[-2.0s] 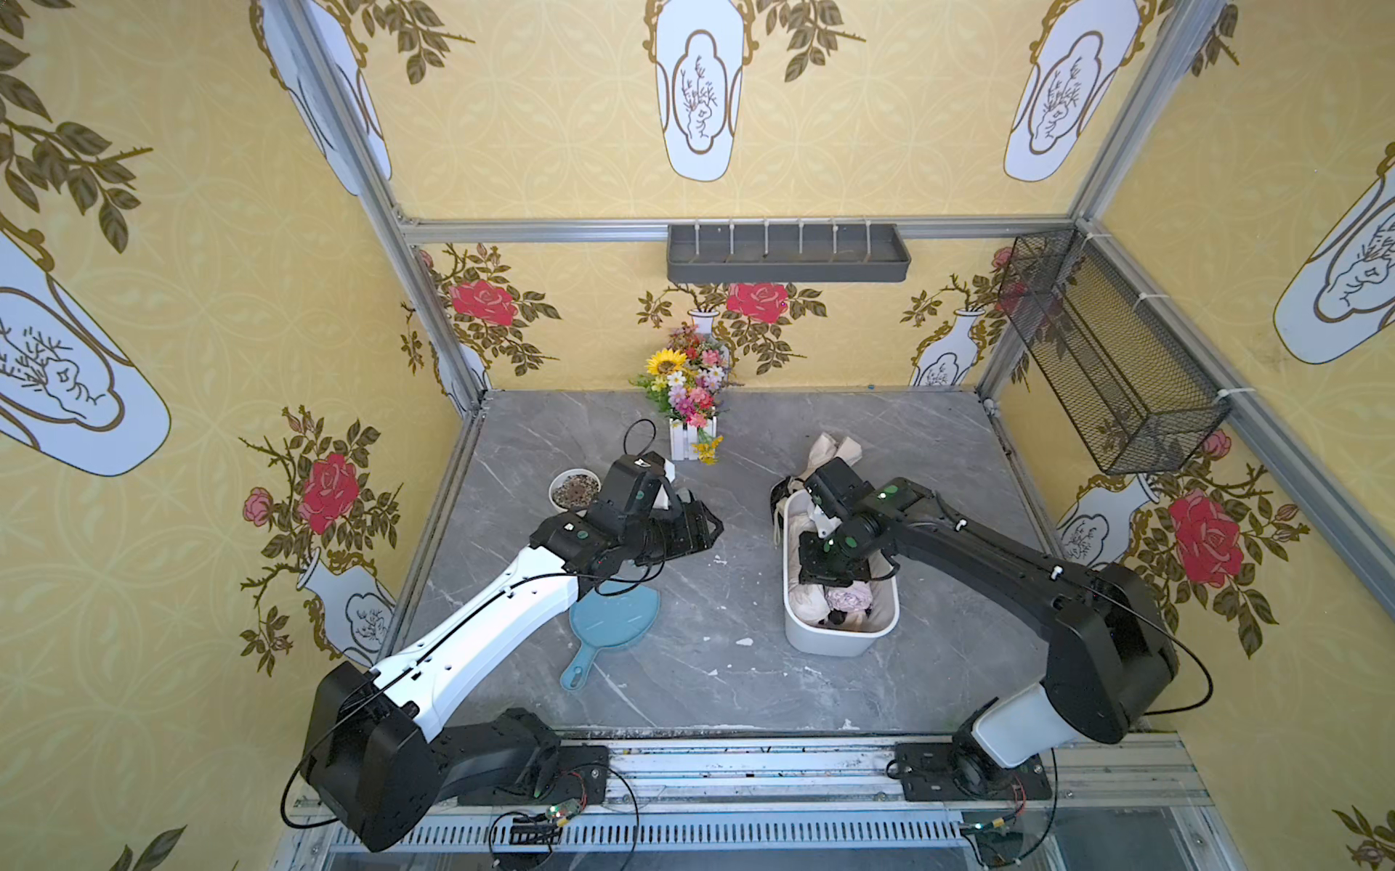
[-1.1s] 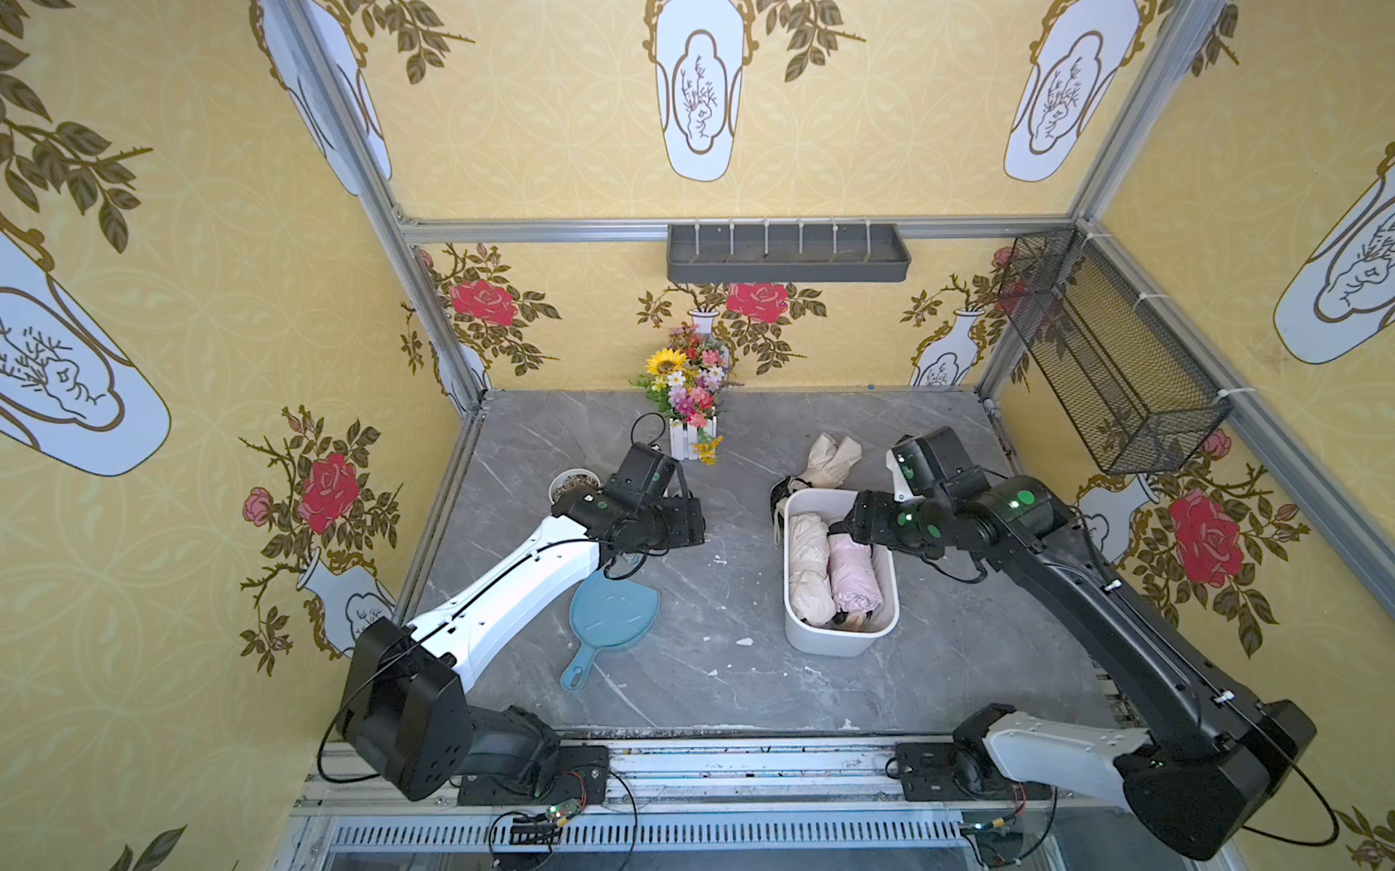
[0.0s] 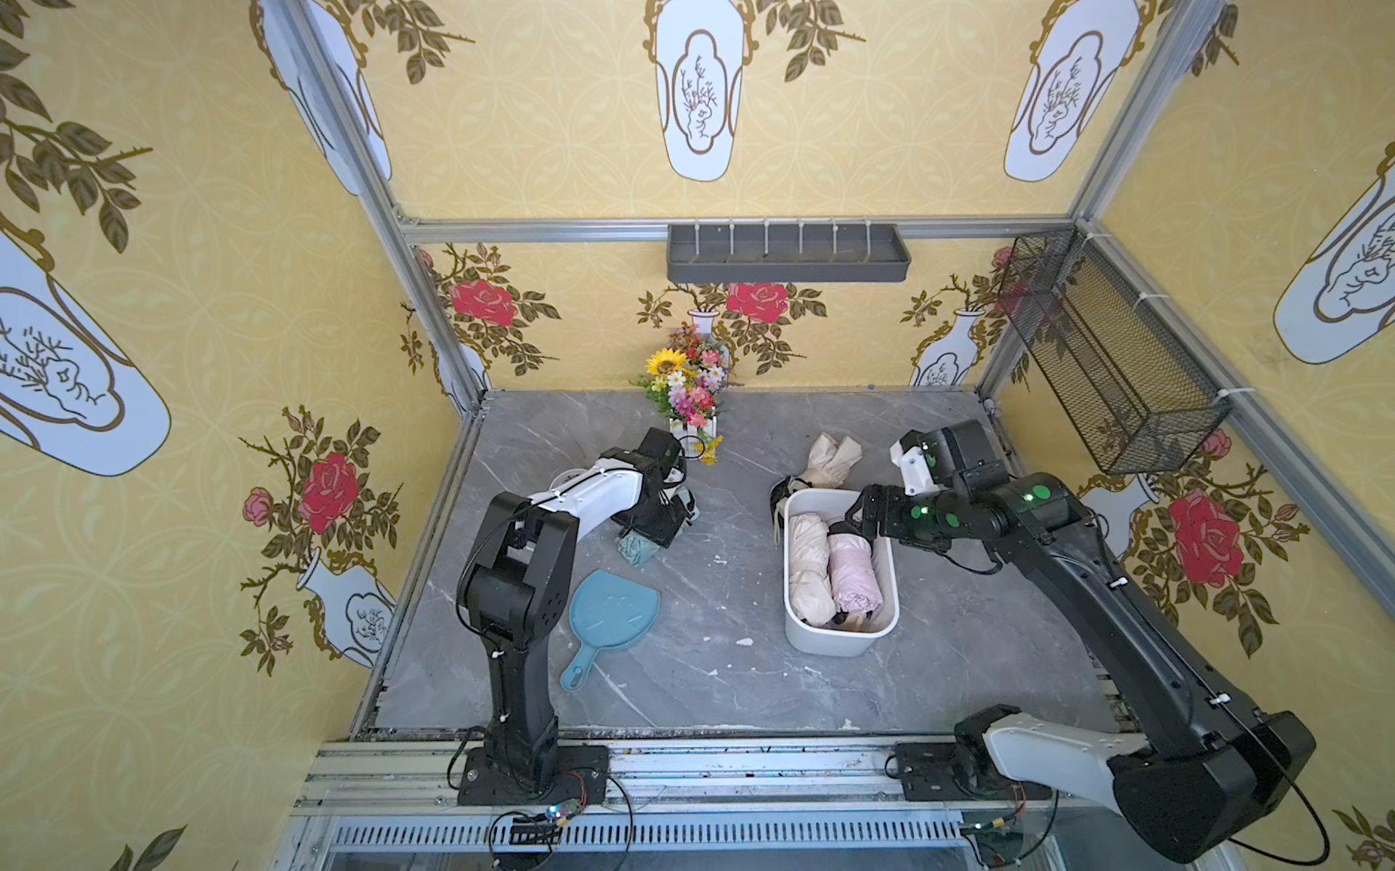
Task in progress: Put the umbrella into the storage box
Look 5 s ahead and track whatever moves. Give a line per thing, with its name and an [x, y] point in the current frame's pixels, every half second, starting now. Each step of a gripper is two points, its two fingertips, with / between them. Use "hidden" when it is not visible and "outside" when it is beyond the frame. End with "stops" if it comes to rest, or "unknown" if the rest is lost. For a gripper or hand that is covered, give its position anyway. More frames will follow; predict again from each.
light blue folded umbrella: [654, 525] [668, 508] [700, 506] [779, 524] [857, 553] [867, 559] stops
robot's left gripper: [637, 523]/[668, 538] [657, 516]/[666, 519] [686, 507]/[697, 507] [773, 533]/[783, 528] [848, 553]/[859, 549] [858, 566]/[869, 561] [861, 569]/[879, 562] [846, 555]/[882, 546] [776, 535]/[815, 525] [721, 536]/[759, 527] [700, 560]/[737, 552]
robot's right gripper: [848, 517]/[892, 528] [847, 515]/[890, 527] [855, 525]/[896, 543] [876, 531]/[913, 555] [893, 526]/[926, 555] [909, 521]/[940, 550] [917, 514]/[948, 543] [921, 515]/[955, 544] [879, 476]/[916, 500] [814, 433]/[851, 452] [787, 460]/[825, 480]

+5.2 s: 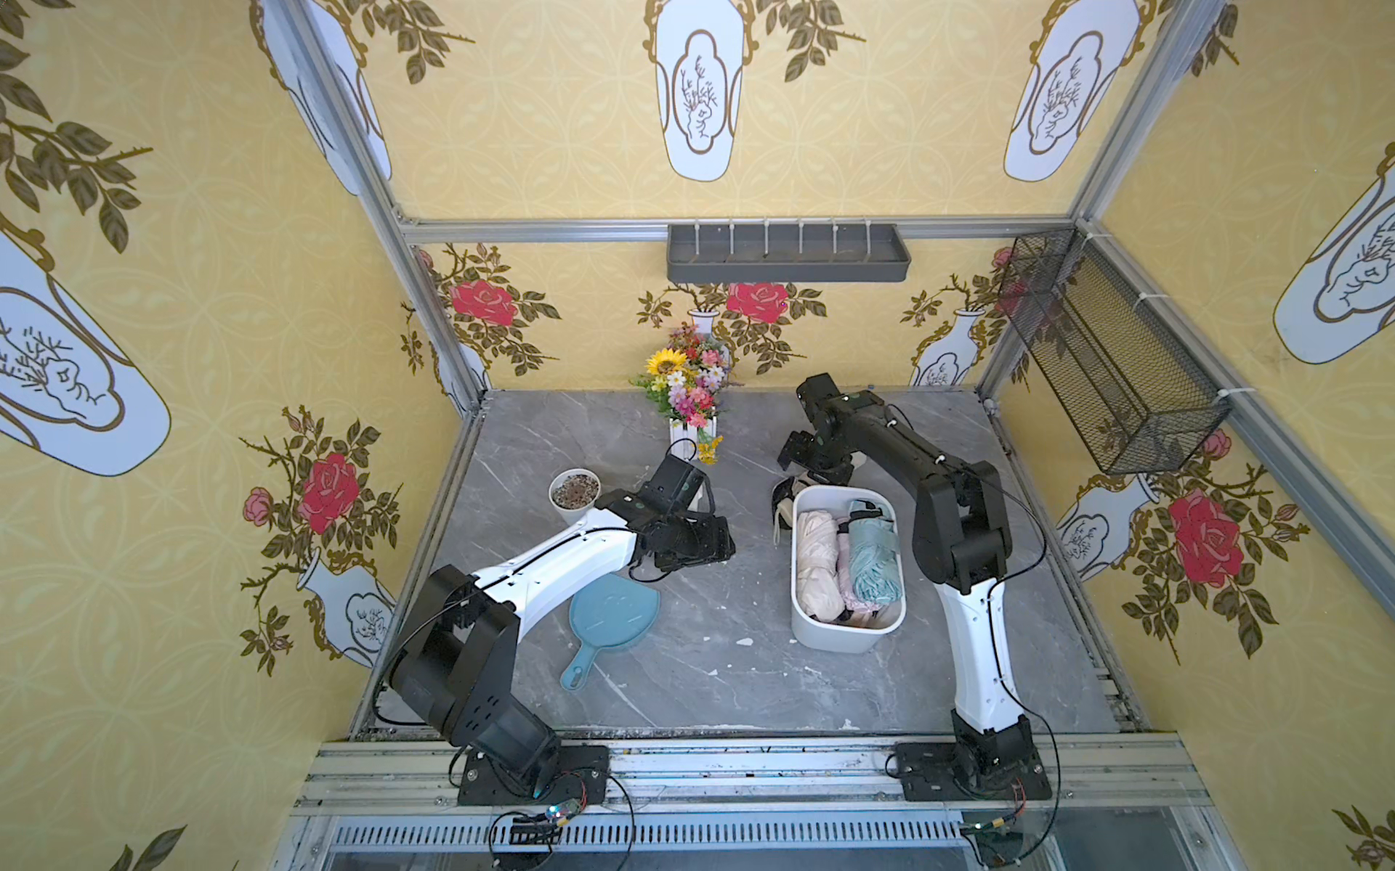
beige and black folded umbrella: [815, 475] [810, 458] [813, 420] [835, 434] [844, 517] [832, 550] [826, 556] stops
robot's left gripper: [696, 557]/[734, 550] [689, 560]/[726, 552] [682, 555]/[720, 546] [676, 560]/[714, 548] [678, 565]/[715, 552] [678, 568]/[715, 554] [678, 570]/[715, 555] [678, 573]/[715, 559] [678, 577]/[715, 562] [675, 565]/[713, 551] [621, 525]/[670, 513]
robot's right gripper: [786, 468]/[824, 488] [794, 475]/[810, 484] [797, 410]/[810, 417] [819, 436]/[834, 440] [830, 524]/[846, 526] [818, 536]/[854, 544] [838, 524]/[851, 527] [829, 522]/[833, 522] [813, 532]/[815, 533] [827, 489]/[863, 497] [895, 499]/[929, 510]

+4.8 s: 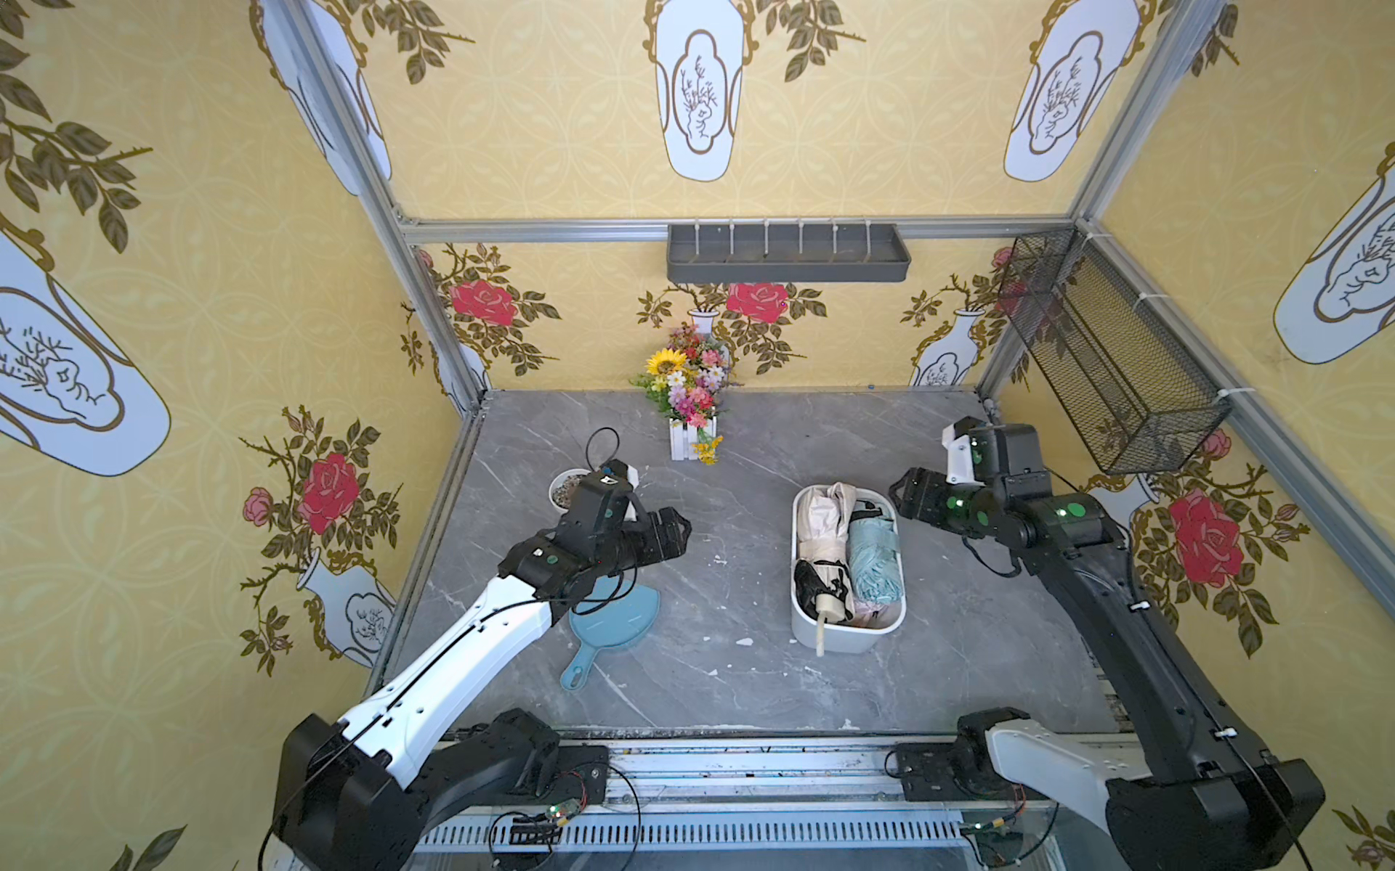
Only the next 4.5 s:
robot's left gripper: [645, 540]/[690, 527] [591, 525]/[638, 508] [596, 528]/[642, 511] [597, 529]/[642, 513] [595, 529]/[641, 513] [575, 524]/[625, 510] [505, 545]/[558, 524] [499, 548]/[550, 527] [486, 525]/[541, 507] [506, 542]/[558, 526]
robot's right gripper: [890, 491]/[930, 504] [893, 504]/[925, 514] [851, 510]/[861, 513] [824, 520]/[826, 521] [814, 521]/[815, 522] [856, 483]/[895, 494] [923, 522]/[964, 533] [915, 534]/[955, 542] [896, 532]/[937, 534] [890, 528]/[939, 529]

